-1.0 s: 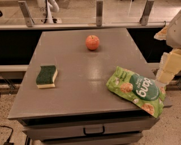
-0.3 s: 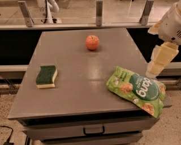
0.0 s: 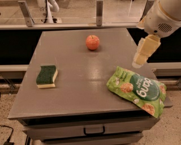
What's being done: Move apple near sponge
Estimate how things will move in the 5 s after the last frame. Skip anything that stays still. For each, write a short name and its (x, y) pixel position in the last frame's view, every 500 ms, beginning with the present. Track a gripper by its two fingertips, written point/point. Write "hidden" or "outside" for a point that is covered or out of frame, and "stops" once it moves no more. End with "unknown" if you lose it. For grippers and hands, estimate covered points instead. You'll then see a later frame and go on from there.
red apple: (92, 43) (92, 43) (92, 43) (92, 43) (92, 43) (92, 43) (91, 42) (85, 47) (76, 55) (71, 60) (70, 64)
robot gripper: (136, 66)/(137, 26) (115, 57)/(122, 26) (101, 53)/(109, 28) (92, 51)/(101, 31) (89, 49)/(96, 33) (89, 48)/(92, 39) (89, 48)/(90, 40) (83, 54)/(85, 44) (76, 63)/(76, 52) (71, 69)/(72, 57) (71, 73)/(72, 60)

